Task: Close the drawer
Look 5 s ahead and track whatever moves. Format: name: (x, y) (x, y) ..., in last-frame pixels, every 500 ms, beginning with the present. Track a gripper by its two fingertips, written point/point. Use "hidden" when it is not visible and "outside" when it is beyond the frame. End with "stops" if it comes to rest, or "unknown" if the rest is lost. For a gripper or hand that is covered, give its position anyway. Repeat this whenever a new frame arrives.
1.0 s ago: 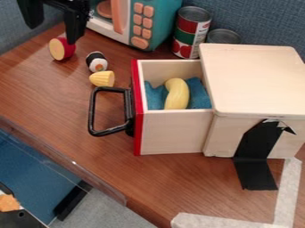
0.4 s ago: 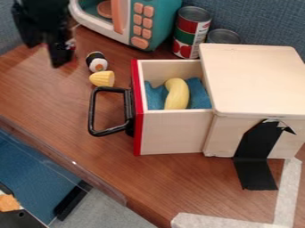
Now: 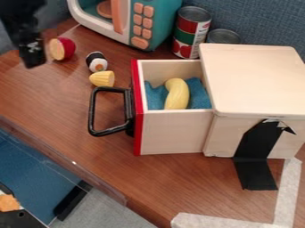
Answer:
wooden drawer with red front and black handle: (169, 108) (169, 108) (169, 108) (169, 108) (172, 107) (178, 107) (195, 107) (215, 106) (235, 106) (240, 106) (241, 106)
black robot gripper: (18, 45)/(35, 66) (14, 70)/(24, 97) (32, 92)/(38, 123) (52, 99)/(57, 131) (69, 102)/(73, 134) (83, 103)/(87, 136) (101, 101)/(106, 133) (121, 96)/(127, 128) (142, 92)/(147, 123) (142, 93)/(149, 124) (110, 84)/(122, 110)

